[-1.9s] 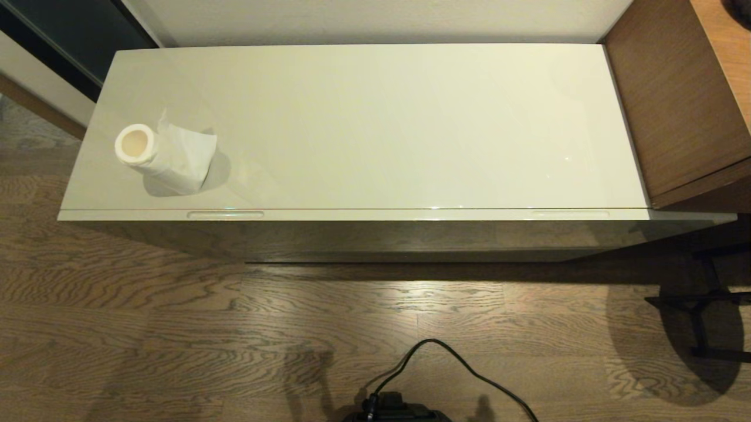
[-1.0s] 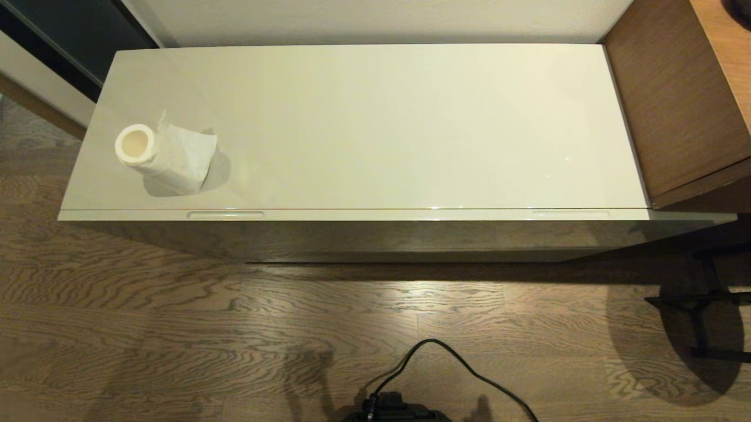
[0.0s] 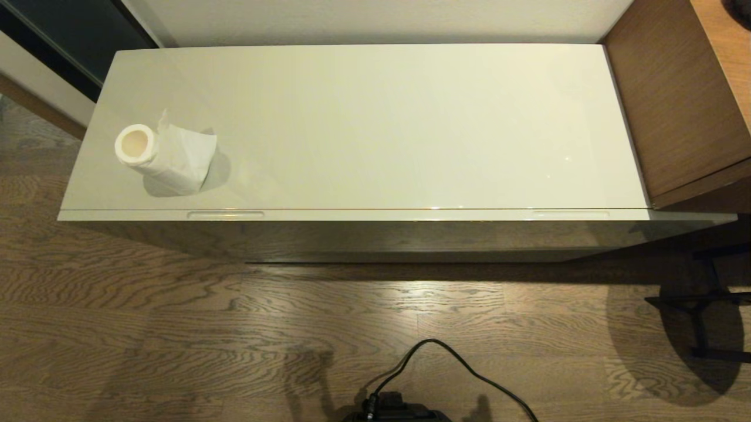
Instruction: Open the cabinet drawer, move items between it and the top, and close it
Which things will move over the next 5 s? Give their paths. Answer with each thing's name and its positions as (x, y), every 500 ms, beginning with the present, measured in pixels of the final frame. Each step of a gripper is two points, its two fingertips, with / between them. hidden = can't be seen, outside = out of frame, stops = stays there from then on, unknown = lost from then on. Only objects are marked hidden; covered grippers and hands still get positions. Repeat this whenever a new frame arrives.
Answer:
robot's left gripper: outside outside outside (87, 323)/(90, 322) (178, 230)/(180, 229) (206, 228)/(208, 228) (208, 230)/(210, 229) (210, 226)/(212, 225) (211, 226)/(213, 225) (214, 221)/(216, 221) (224, 208)/(226, 208)
robot's right gripper: outside outside outside outside (650, 258)/(652, 258) (618, 214)/(620, 215) (596, 222)/(598, 223) (577, 230)/(579, 230) (586, 216)/(588, 216) (581, 212)/(583, 212) (577, 216)/(579, 217)

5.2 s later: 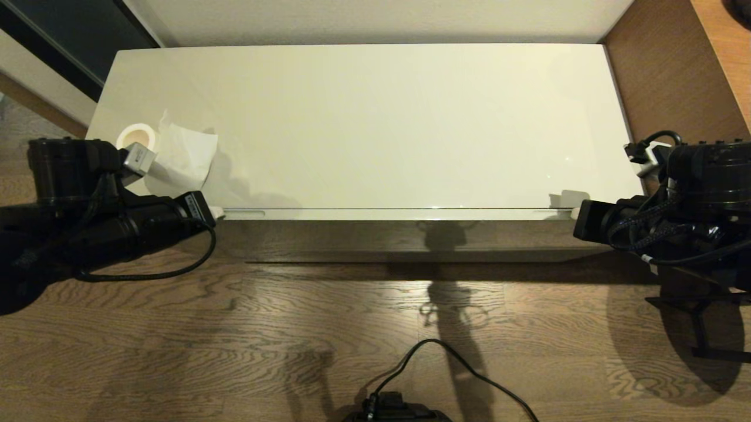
white cabinet drawer: (394, 233) (394, 238) (396, 250) (397, 260) (397, 267) (397, 269) (397, 269) (397, 270) (397, 270) (397, 270) (397, 278)
robot's left gripper: (225, 212)/(227, 211) (231, 231)/(232, 230) (229, 262)/(231, 261) (210, 334)/(212, 333) (82, 369)/(84, 367) (92, 369)/(94, 367) (178, 286)/(180, 285) (210, 297)/(212, 296) (210, 290)/(211, 289) (220, 300)/(221, 299) (229, 317)/(231, 315)
robot's right gripper: (576, 218)/(578, 218) (575, 231)/(576, 231) (585, 256)/(587, 256) (622, 291)/(624, 292) outside outside (644, 277)/(646, 277) (621, 309)/(623, 310) (621, 308)/(622, 309) (610, 319)/(612, 320) (605, 332)/(607, 332)

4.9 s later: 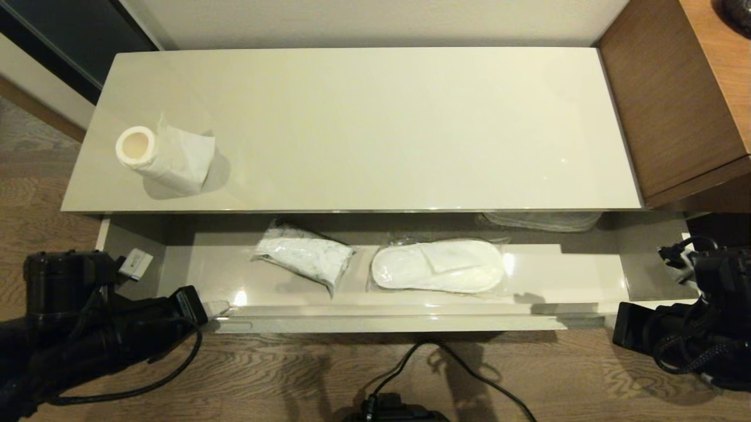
white cabinet drawer: (397, 274) (397, 286) stops
robot's left gripper: (229, 310)/(230, 308) (222, 338)/(224, 337) (180, 387)/(182, 386) (149, 376)/(151, 375) (129, 353)/(131, 352) (79, 340)/(81, 338) (63, 339)/(65, 337) (58, 342)/(60, 341) (63, 343)/(65, 341) (64, 341)/(66, 340) (92, 315)/(95, 314)
robot's right gripper: (604, 327)/(606, 328) (627, 342)/(629, 343) (681, 354)/(683, 355) (719, 334)/(722, 335) (732, 311)/(734, 311) outside outside stops

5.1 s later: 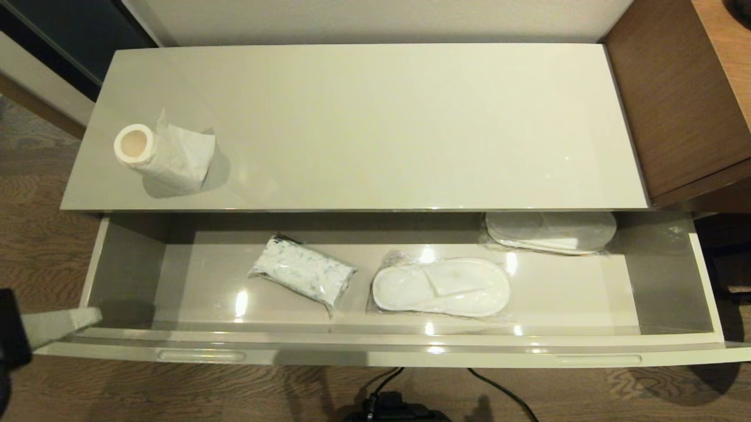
robot's left gripper: (100, 310)/(103, 309) (141, 241)/(146, 240) (130, 218)/(175, 209) (132, 198)/(191, 188) (130, 179)/(196, 173) (127, 172)/(198, 169) (124, 156)/(196, 153) (144, 156)/(213, 156) (133, 148)/(206, 151) (144, 148)/(192, 149) (154, 148)/(185, 149)

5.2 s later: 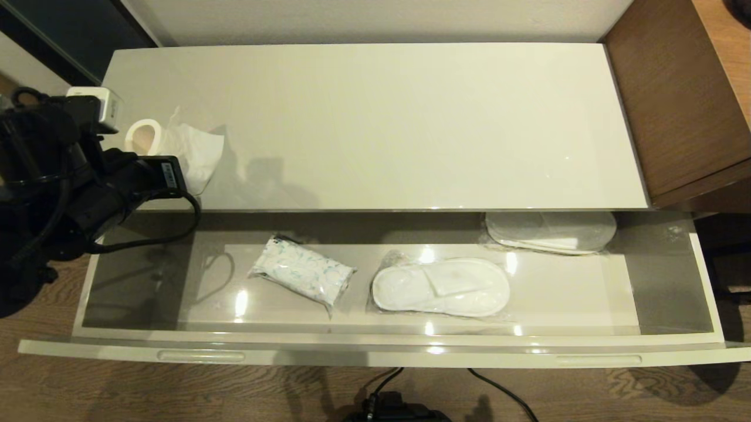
white toilet paper roll: (174, 152) (160, 180) (175, 251) (219, 276) (279, 258) (346, 261) (369, 272) (347, 268) (321, 251) (308, 237) (300, 230)
robot's left gripper: (154, 149)/(186, 150) (140, 170)/(173, 172) (142, 246)/(171, 250) (205, 283)/(223, 299) (263, 233)/(281, 251) (338, 240)/(353, 263) (364, 252)/(377, 277) (335, 257)/(350, 275) (315, 245)/(333, 259) (303, 223)/(323, 233) (296, 206)/(317, 215)

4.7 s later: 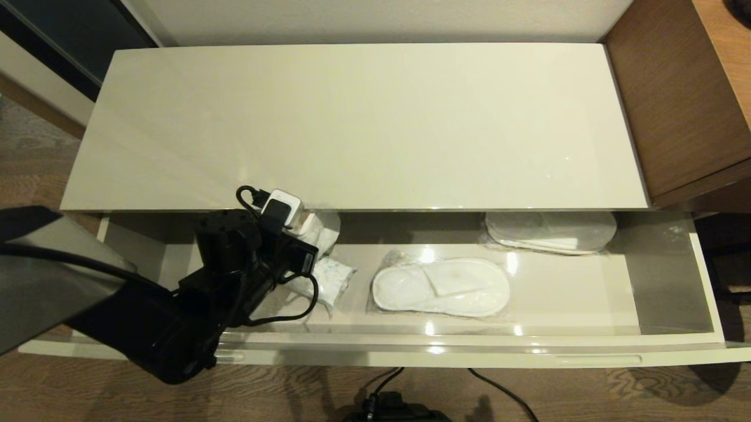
white toilet paper roll: (305, 233) (297, 228) (295, 231) (298, 239) (291, 237) (284, 235) (268, 236) (247, 239) (223, 245) (215, 251) (207, 257)
robot's left gripper: (302, 217)/(323, 226) (294, 206)/(316, 214) (291, 218)/(312, 226) (297, 230)/(318, 239) (297, 237)/(318, 245) (283, 222)/(305, 228) (266, 227)/(288, 232) (239, 231)/(262, 235) (218, 238)/(242, 241) (206, 246)/(231, 248) (200, 253)/(224, 255)

